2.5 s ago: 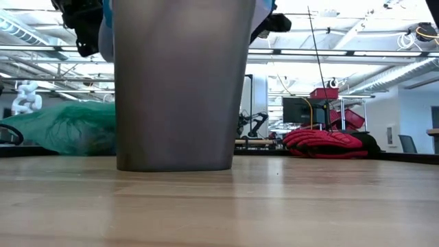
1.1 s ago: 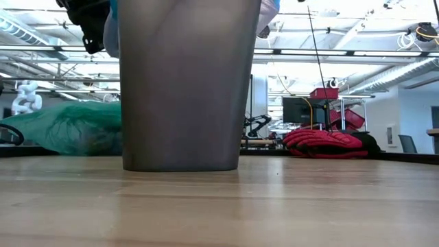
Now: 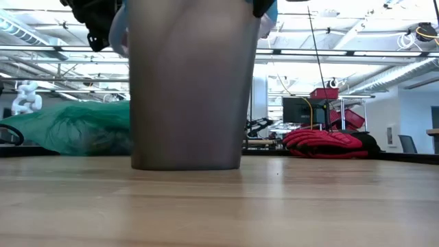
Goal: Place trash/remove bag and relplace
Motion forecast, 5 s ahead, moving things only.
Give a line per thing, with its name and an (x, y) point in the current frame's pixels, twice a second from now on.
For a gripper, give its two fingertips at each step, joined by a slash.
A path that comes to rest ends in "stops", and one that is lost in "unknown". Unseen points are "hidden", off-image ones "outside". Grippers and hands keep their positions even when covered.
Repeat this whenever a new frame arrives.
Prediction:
gray trash bin: (191, 80) (201, 80) stops
robot's right gripper: (258, 15)/(258, 15) (297, 11)/(298, 12) outside outside outside outside outside outside outside outside (272, 8)/(272, 8)

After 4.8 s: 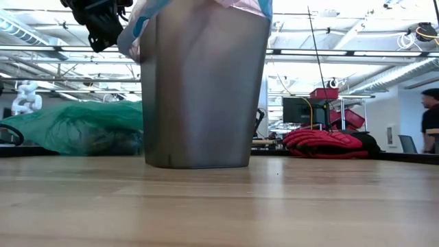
robot's left gripper: (130, 36)/(130, 36) (130, 36)/(130, 36) (118, 39)/(118, 39) (122, 36)/(122, 36) (137, 25)/(137, 25) (152, 31)/(152, 31) (145, 17)/(145, 17) (122, 39)/(122, 39) (122, 22)/(122, 22) (128, 31)/(128, 31) (121, 59)/(121, 59)
robot's right gripper: outside (281, 47)/(281, 47) (294, 5)/(295, 5) (268, 18)/(285, 28) (276, 47)/(277, 47) (278, 58)/(278, 58) (279, 58)/(279, 58) (285, 61)/(285, 61) (285, 62)/(285, 62) (285, 62)/(285, 62) (285, 70)/(285, 70)

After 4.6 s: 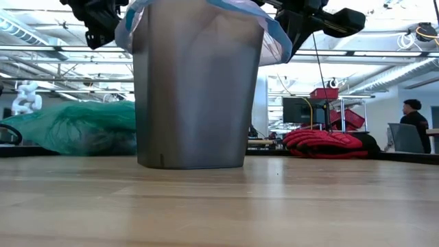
pink trash bag with blue drawstring: (202, 26) (202, 27) (203, 29) (204, 30) (203, 31) (202, 33) (201, 34) (201, 34) (200, 36) (197, 40) (196, 41)
robot's left gripper: (128, 33)/(128, 33) (124, 58)/(124, 58) (128, 57)/(128, 57) (127, 58)/(127, 58) (108, 44)/(108, 44) (107, 40)/(107, 40) (115, 14)/(115, 14) (115, 16)/(115, 16) (111, 18)/(111, 18) stops
robot's right gripper: (285, 62)/(285, 62) (284, 73)/(284, 73) (283, 66)/(283, 66) (289, 38)/(294, 41) outside (242, 52)/(242, 52) outside outside outside outside (185, 7)/(185, 7)

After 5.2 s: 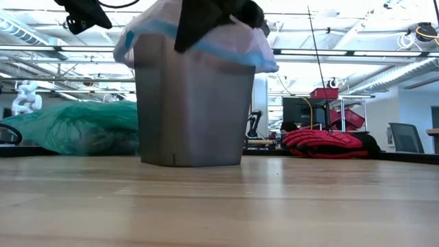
gray trash bin: (193, 89) (195, 90) (198, 94) (201, 97) (202, 98) (203, 98) (206, 97) (210, 97) (216, 91) (218, 87) (215, 86)
pink trash bag with blue drawstring: (196, 41) (198, 43) (201, 48) (204, 53) (205, 54) (206, 53) (209, 53) (213, 52) (222, 43) (224, 37) (222, 36)
robot's left gripper: (112, 19)/(112, 19) (112, 19)/(112, 19) (110, 20)/(110, 20) (106, 24)/(106, 24) (111, 27)/(111, 27) (112, 30)/(112, 30) stops
robot's right gripper: (181, 43)/(181, 43) outside (183, 23)/(183, 23) outside (201, 24)/(201, 24) (191, 63)/(191, 63) (195, 77)/(195, 77) (193, 81)/(193, 81) (216, 85)/(216, 85) (200, 92)/(200, 92) (204, 118)/(204, 118)

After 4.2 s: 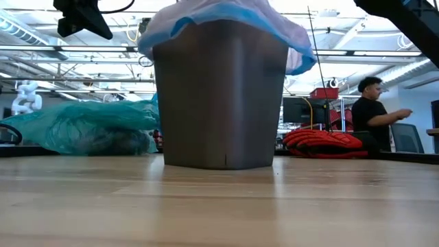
gray trash bin: (219, 88) (217, 87) (214, 86) (212, 85) (212, 84) (212, 83) (211, 84) (211, 84) (213, 84) (217, 86) (221, 87)
pink trash bag with blue drawstring: (226, 37) (224, 36) (222, 35) (219, 34) (219, 32) (219, 30) (218, 31) (217, 31) (217, 32) (221, 33) (226, 33)
robot's left gripper: (113, 30)/(113, 30) (112, 30)/(112, 30) (115, 28)/(115, 28) (115, 29)/(115, 29) (115, 29)/(115, 29) (115, 29)/(115, 29) (115, 29)/(115, 29) (120, 25)/(120, 25) (120, 24)/(120, 24) (141, 12)/(141, 12) (149, 30)/(149, 30)
robot's right gripper: (212, 81)/(212, 81) (204, 105)/(204, 105) (202, 122)/(202, 122) (206, 113)/(206, 113) (203, 85)/(203, 85) (192, 64)/(193, 66) (194, 31)/(194, 31) (206, 48)/(206, 48) (209, 66)/(209, 66) (209, 72)/(209, 72) (209, 73)/(209, 73)

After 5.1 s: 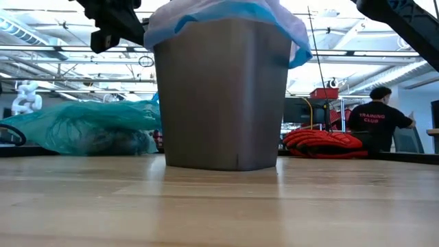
robot's left gripper: (149, 34)/(149, 34) (152, 44)/(152, 44) (151, 51)/(151, 51) (151, 51)/(151, 51) (149, 49)/(149, 49) (148, 48)/(148, 48) (146, 44)/(146, 44) (144, 32)/(144, 32) (151, 49)/(151, 49) (152, 53)/(152, 53) (151, 56)/(151, 56)
robot's right gripper: (210, 73)/(210, 73) (212, 74)/(212, 74) (215, 82)/(215, 82) (223, 63)/(223, 63) (247, 39)/(247, 39) (228, 70)/(228, 70) (234, 53)/(234, 53) (221, 63)/(221, 63) (222, 84)/(222, 84) (226, 87)/(226, 87) (234, 72)/(234, 72)

